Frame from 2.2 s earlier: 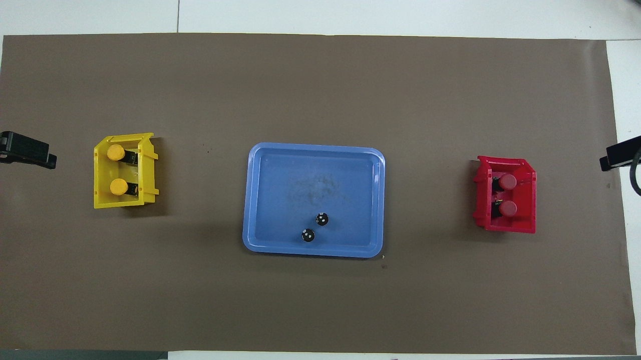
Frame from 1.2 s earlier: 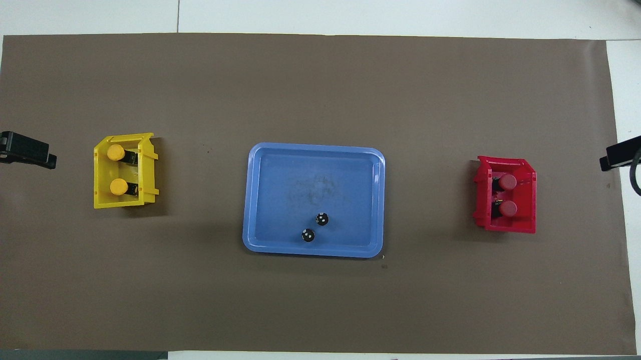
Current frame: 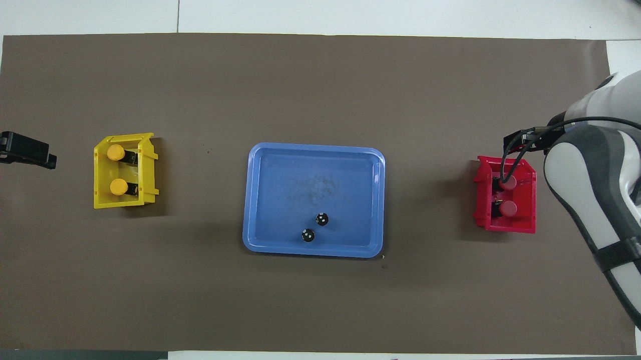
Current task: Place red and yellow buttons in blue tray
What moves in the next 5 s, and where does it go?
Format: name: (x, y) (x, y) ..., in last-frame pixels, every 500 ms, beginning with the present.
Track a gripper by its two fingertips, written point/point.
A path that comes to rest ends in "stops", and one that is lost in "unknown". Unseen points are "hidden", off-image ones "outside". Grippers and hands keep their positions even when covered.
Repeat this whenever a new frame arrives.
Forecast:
red button: (505, 182) (505, 182) (505, 182) (505, 182) (505, 182) (505, 182) (507, 180) (500, 173) (449, 145) hidden hidden
robot's left gripper: (48, 162)/outside (48, 162)/outside (48, 162)/outside (48, 162)/outside (48, 161)/outside (49, 152)/outside (50, 148)/outside (100, 142)/(58, 144) (126, 149)/(99, 151) (125, 151)/(107, 151) (105, 137)/(88, 137)
robot's right gripper: (544, 147)/(507, 148) (524, 166)/(498, 166) (519, 174)/(495, 175) (519, 177)/(495, 177) (520, 179)/(495, 180) (522, 181)/(498, 182) (516, 181)/(500, 182) (534, 170)/(516, 172) (451, 139)/(431, 138) (343, 173)/(326, 170) (334, 182)/(317, 179)

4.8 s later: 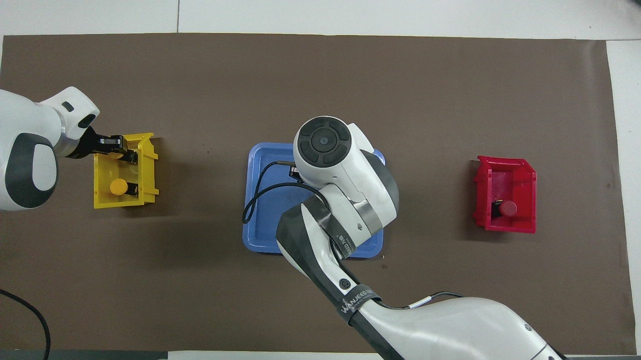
red button: (505, 208) (505, 208) hidden (505, 208) (505, 208) (505, 208) (505, 208) (505, 208) (508, 168) (377, 173) (369, 177)
yellow button: (121, 154) (129, 133) (246, 159) (295, 185) stops
yellow button: (123, 187) (123, 187) hidden (123, 187) hidden (123, 187) (123, 187) (123, 187) (123, 187) (123, 187) (93, 172)
robot's left gripper: (120, 147)/(104, 148) (119, 123)/(100, 123) (253, 152)/(236, 153) (300, 177)/(284, 178) (299, 159)/(260, 166) (128, 133)/(84, 141) (119, 152)/(91, 156) (125, 171)/(99, 173) (128, 181)/(103, 182) (129, 185)/(109, 186) (95, 168)/(77, 169)
robot's right gripper: (332, 183)/(316, 180) (340, 170)/(314, 165) (479, 143)/(440, 141) (533, 191)/(507, 194) (528, 196)/(503, 199) (521, 198)/(496, 201) (516, 201)/(493, 204) (511, 203)/(496, 205) (524, 165)/(505, 168) (379, 165)/(361, 164) (376, 170)/(360, 168)

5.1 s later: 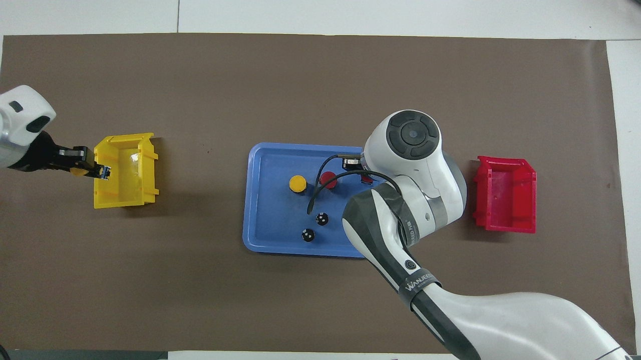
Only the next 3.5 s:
yellow button: (88, 170) (74, 153) (219, 166) (267, 186) (271, 187) stops
robot's left gripper: (84, 164)/(65, 165) (77, 148)/(57, 149) (234, 162)/(216, 163) (270, 182)/(253, 182) (279, 185)/(256, 187) (202, 155)/(155, 157) (83, 142)/(32, 142) (69, 140)/(19, 141)
robot's right gripper: (376, 171)/(360, 169) (390, 168)/(359, 165) (527, 144)/(479, 133) outside/(599, 160) outside/(611, 162) outside/(590, 159) stops

